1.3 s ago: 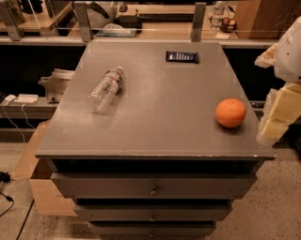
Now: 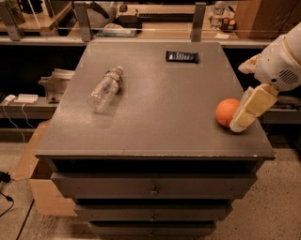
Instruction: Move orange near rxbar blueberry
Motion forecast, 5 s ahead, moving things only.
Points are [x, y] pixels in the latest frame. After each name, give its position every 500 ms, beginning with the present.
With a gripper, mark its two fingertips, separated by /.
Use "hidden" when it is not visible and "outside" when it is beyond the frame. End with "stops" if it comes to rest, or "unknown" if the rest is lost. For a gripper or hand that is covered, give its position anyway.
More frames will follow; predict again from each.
orange: [230, 113] [230, 113] [230, 113] [230, 114] [229, 116] [227, 110] [221, 104] [214, 99] [197, 73] [185, 46] [181, 37]
robot gripper: [240, 68]/[235, 128] [239, 75]/[233, 131] [238, 81]/[230, 135] [234, 90]/[228, 136] [224, 105]/[223, 130] [221, 98]/[221, 124] [216, 93]/[217, 118] [209, 88]/[210, 113] [194, 62]/[194, 87] [183, 38]/[179, 60] [180, 29]/[175, 51]

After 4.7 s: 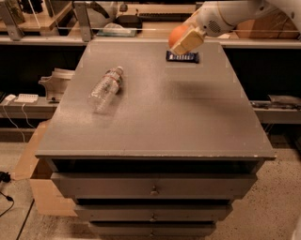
orange: [181, 37] [182, 38] [186, 44] [188, 49] [188, 55] [189, 58] [190, 58] [191, 58] [192, 57] [187, 59] [182, 60]
robot gripper: [179, 30]/[174, 52] [181, 30]/[176, 52] [186, 35]/[179, 56] [188, 41]/[181, 60] [187, 47]/[181, 64] [189, 49]/[182, 67] [190, 50]/[183, 67] [191, 49]/[184, 66] [192, 49]/[185, 66] [191, 51]/[183, 69] [190, 53]/[181, 73]

